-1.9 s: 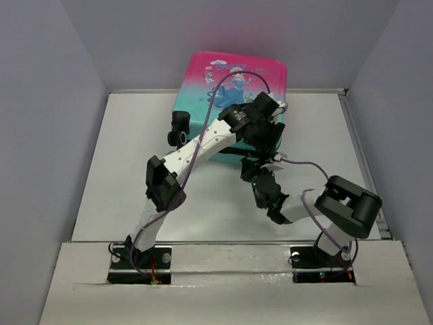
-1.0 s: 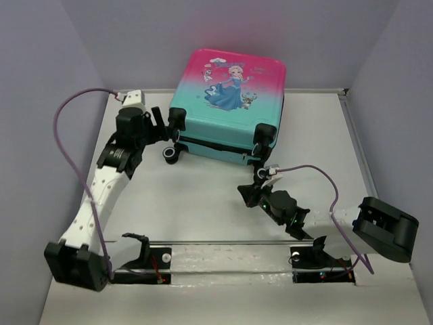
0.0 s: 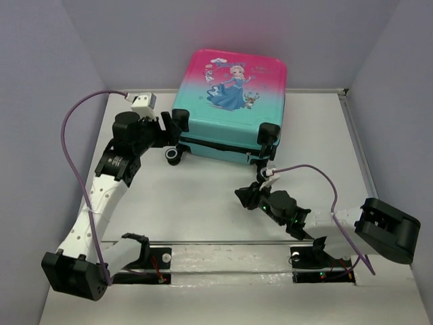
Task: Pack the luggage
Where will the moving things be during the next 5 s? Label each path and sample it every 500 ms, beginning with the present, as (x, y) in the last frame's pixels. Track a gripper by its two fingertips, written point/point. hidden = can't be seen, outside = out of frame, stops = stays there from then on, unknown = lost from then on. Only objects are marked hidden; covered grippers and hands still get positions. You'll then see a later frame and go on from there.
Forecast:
pink and teal suitcase: (230, 109) (230, 109) (231, 110) (236, 114) (241, 118) (246, 122) (245, 121) (246, 121) (253, 121) (257, 119) (259, 117)
robot's left gripper: (162, 130)/(181, 130) (165, 133)/(184, 132) (171, 132)/(183, 131) (175, 130)/(187, 130) (208, 153)/(219, 153) (201, 156)/(213, 156) (203, 156)/(214, 156) (203, 156)/(214, 157) (213, 156)/(223, 156) (209, 150)/(219, 148) (229, 127)/(230, 127)
robot's right gripper: (235, 189)/(239, 188) (236, 189)/(240, 188) (236, 189)/(241, 187) (242, 184)/(251, 182) (265, 168)/(276, 169) (271, 166)/(281, 168) (270, 166)/(280, 167) (273, 165)/(274, 165) (236, 178)/(237, 178) (190, 172)/(190, 171) (199, 210)/(209, 203)

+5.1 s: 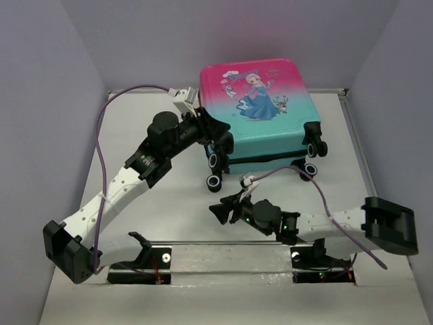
robot's left gripper: (224, 125)/(229, 125) (192, 164)/(200, 163) (206, 177)/(213, 176) (217, 177)/(223, 178) (216, 168)/(225, 168) (218, 166)/(228, 167) (223, 167)/(231, 167) (231, 168)/(231, 168) (221, 167)/(221, 167) (221, 178)/(231, 180) (219, 174)/(231, 175)
robot's right gripper: (209, 205)/(220, 198) (214, 174)/(237, 167) (213, 158)/(233, 154) (218, 158)/(231, 154) (220, 159)/(233, 155) (220, 161)/(233, 156) (221, 162)/(234, 157) (220, 162)/(233, 158) (221, 167)/(233, 162) stops

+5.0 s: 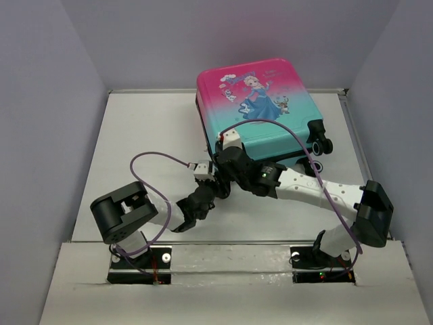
pink and teal suitcase: (259, 118) (257, 118) (250, 119) (242, 118) (225, 115) stops
robot's left gripper: (219, 174)/(231, 175) (218, 174)/(229, 174) (222, 178)/(232, 180) (207, 175)/(218, 175) (191, 175)/(201, 173) (188, 176)/(198, 175) (192, 172)/(203, 171) (191, 171)/(200, 169) (189, 167)/(194, 166) (189, 167)/(196, 165) (190, 167)/(191, 166)
robot's right gripper: (219, 168)/(232, 162) (218, 168)/(231, 163) (214, 170)/(227, 164) (198, 163)/(210, 156) (187, 161)/(199, 152) (192, 158)/(201, 147) (192, 157)/(201, 146) (190, 159)/(200, 149) stops

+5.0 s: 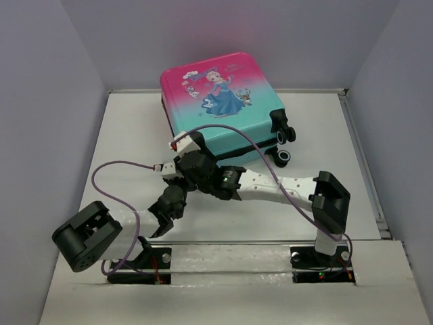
pink and teal suitcase: (223, 113) (219, 116) (210, 120) (212, 123) (221, 126) (223, 127) (223, 127) (223, 126) (223, 124) (223, 122) (224, 119)
robot's left gripper: (190, 167)/(191, 166) (182, 169)/(183, 169) (180, 175)/(181, 175) (182, 178)/(189, 178) (196, 168)/(202, 169) (220, 177)/(225, 180) (240, 177)/(245, 182) (242, 175)/(248, 179) (245, 172)/(252, 176) (246, 170)/(254, 174) (257, 163)/(266, 167)
robot's right gripper: (189, 159)/(200, 150) (191, 164)/(203, 155) (190, 169)/(201, 160) (206, 177)/(217, 169) (230, 178)/(243, 171) (245, 191)/(262, 183) (247, 193)/(255, 189) (237, 190)/(246, 183) (238, 182)/(246, 177) (242, 180)/(244, 179) (236, 185)/(238, 184)

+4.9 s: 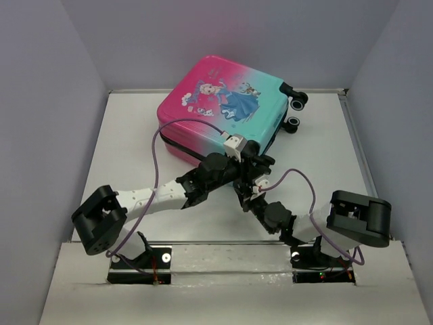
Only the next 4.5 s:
robot's left gripper: (254, 165)/(262, 169) (244, 157)/(258, 163) (202, 164)/(213, 165) (218, 173)/(229, 175) (225, 171)/(235, 173) (227, 172)/(227, 172) (210, 168)/(210, 168) (171, 151)/(190, 148) (151, 142)/(171, 141) (124, 135)/(146, 138)
robot's right gripper: (233, 187)/(235, 186) (226, 181)/(230, 179) (207, 193)/(224, 179) (248, 160)/(272, 151) (243, 161)/(260, 150) (241, 159)/(251, 151) (241, 161)/(251, 154) (232, 170)/(242, 162) (208, 176)/(227, 160) (272, 144)/(296, 133)

